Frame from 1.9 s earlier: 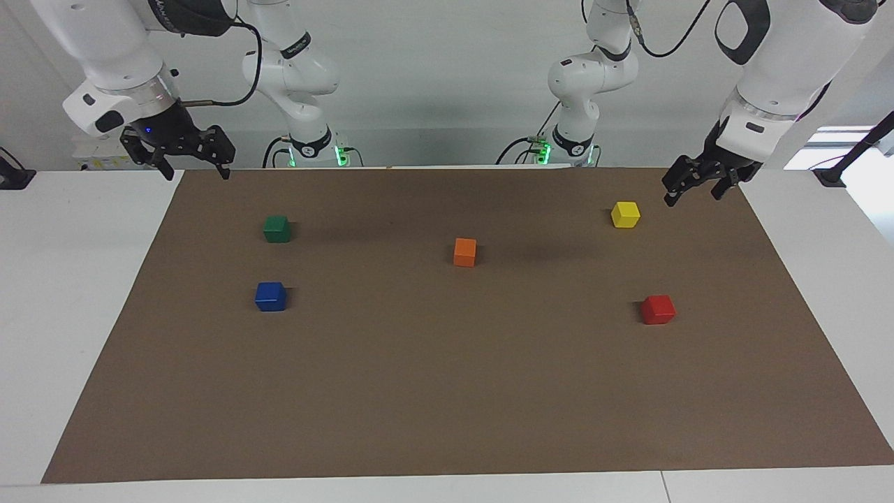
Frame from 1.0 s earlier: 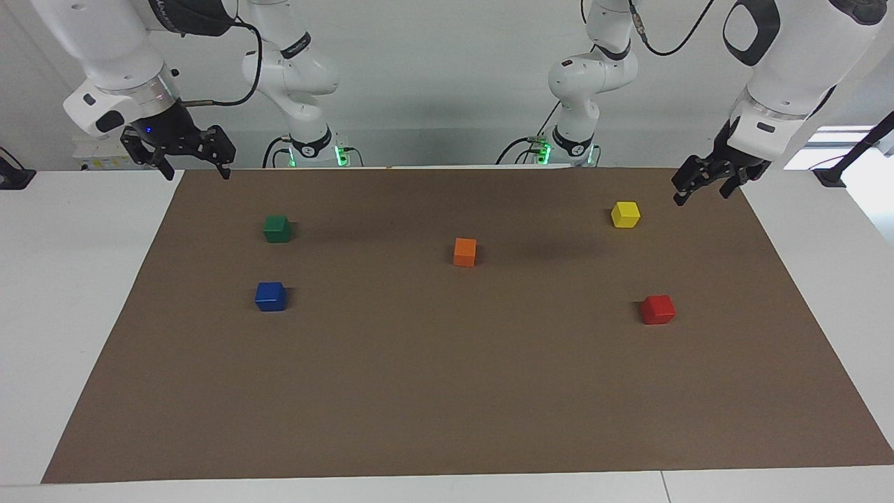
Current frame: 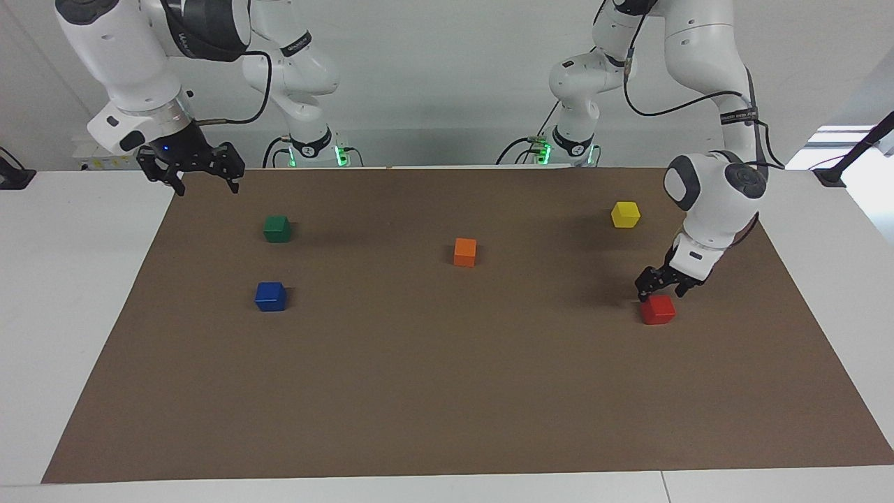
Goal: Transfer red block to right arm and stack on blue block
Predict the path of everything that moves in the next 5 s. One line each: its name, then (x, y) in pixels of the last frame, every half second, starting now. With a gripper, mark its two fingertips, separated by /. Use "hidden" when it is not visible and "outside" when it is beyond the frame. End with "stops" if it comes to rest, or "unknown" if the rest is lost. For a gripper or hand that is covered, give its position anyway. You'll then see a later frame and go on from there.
red block: (658, 309) (658, 309) (654, 306) (600, 244) (504, 191) (442, 171) stops
robot's left gripper: (644, 299)/(678, 294) (646, 310)/(675, 307) (645, 310)/(664, 305) (595, 249)/(609, 238) (493, 195)/(495, 178) (439, 178)/(435, 158) stops
robot's right gripper: (184, 191)/(234, 189) (226, 204)/(264, 191) (261, 227)/(280, 199) (314, 210)/(313, 175) (362, 189)/(342, 154) (405, 182)/(379, 152) (431, 177)/(400, 153) (440, 183)/(407, 158) (454, 177)/(421, 152) (457, 172)/(435, 156) (457, 171)/(435, 155)

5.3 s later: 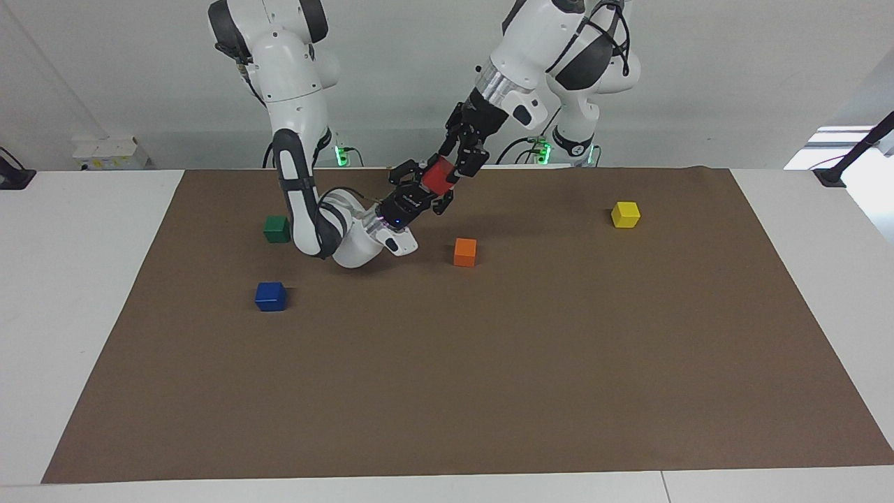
red block: (439, 175) (440, 176) (447, 185) (434, 189) (385, 195) (326, 215) (289, 238) (269, 269) (264, 283) stops
robot's left gripper: (449, 181)/(441, 157) (534, 198)/(517, 167) (642, 223)/(628, 197) (668, 271)/(681, 246) (690, 275)/(723, 258) (686, 239)/(732, 232) (682, 237)/(727, 231) (665, 238)/(710, 234) (654, 231)/(701, 228) (662, 215)/(709, 211) (662, 213)/(708, 210)
robot's right gripper: (458, 172)/(438, 157) (458, 172)/(439, 158) (467, 184)/(451, 167) (455, 190)/(449, 170) (393, 201)/(400, 183) (324, 221)/(344, 211) (273, 249)/(297, 247) (259, 277)/(283, 278) (256, 285)/(279, 286) (254, 291)/(277, 292) (252, 291)/(275, 292)

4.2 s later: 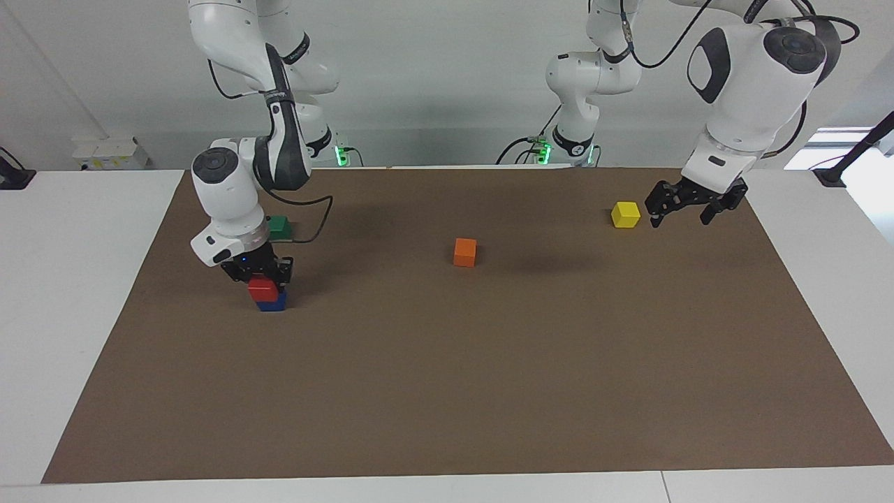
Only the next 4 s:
robot's right gripper: (256, 289)/(279, 290) (254, 291)/(277, 292) (252, 291)/(275, 292) (257, 290)/(280, 291) (249, 287)/(287, 288) (228, 270)/(272, 268) (198, 205)/(249, 199) (180, 162)/(233, 157) (171, 170)/(224, 166)

